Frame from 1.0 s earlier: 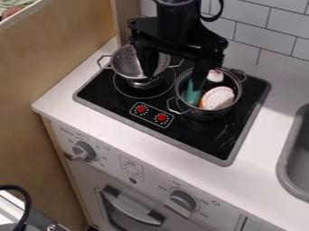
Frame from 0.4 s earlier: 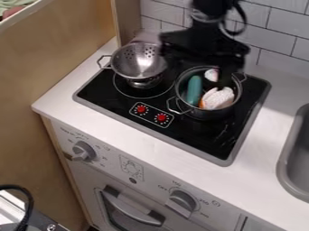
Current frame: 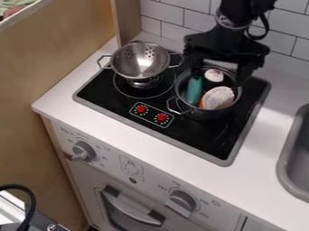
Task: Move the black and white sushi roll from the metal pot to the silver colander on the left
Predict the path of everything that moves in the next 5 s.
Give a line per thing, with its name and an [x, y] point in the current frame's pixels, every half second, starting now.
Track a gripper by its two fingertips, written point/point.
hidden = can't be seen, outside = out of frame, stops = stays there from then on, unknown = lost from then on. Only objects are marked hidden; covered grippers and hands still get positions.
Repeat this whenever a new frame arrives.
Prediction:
black and white sushi roll: [213, 82] [213, 82] [213, 82] [213, 82] [213, 82] [213, 80] [213, 78] [211, 78] [209, 78] [210, 74] [215, 69]
black robot gripper: [195, 77]/[239, 85] [197, 76]/[239, 84] [199, 79]/[238, 88] [201, 83]/[236, 93] [202, 84]/[235, 95] [202, 80]/[236, 91] [200, 77]/[235, 88] [196, 76]/[228, 85] [199, 76]/[219, 80] [200, 71]/[221, 76] [205, 67]/[225, 70]

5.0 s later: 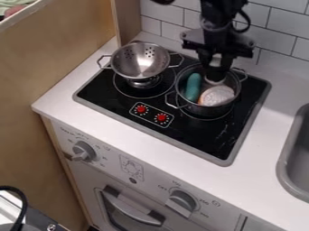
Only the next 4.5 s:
black and white sushi roll: [215, 69] [200, 58] [184, 57] [156, 47] [147, 42] [146, 45] [129, 63] stops
black robot gripper: [205, 67]/[225, 70] [190, 54]/[209, 59] [174, 51]/[192, 58] [147, 41]/[165, 49] [139, 37]/[155, 45] [137, 40]/[154, 48] [164, 49]/[195, 59] [182, 52]/[220, 60] [193, 55]/[235, 64] [204, 66]/[248, 76]

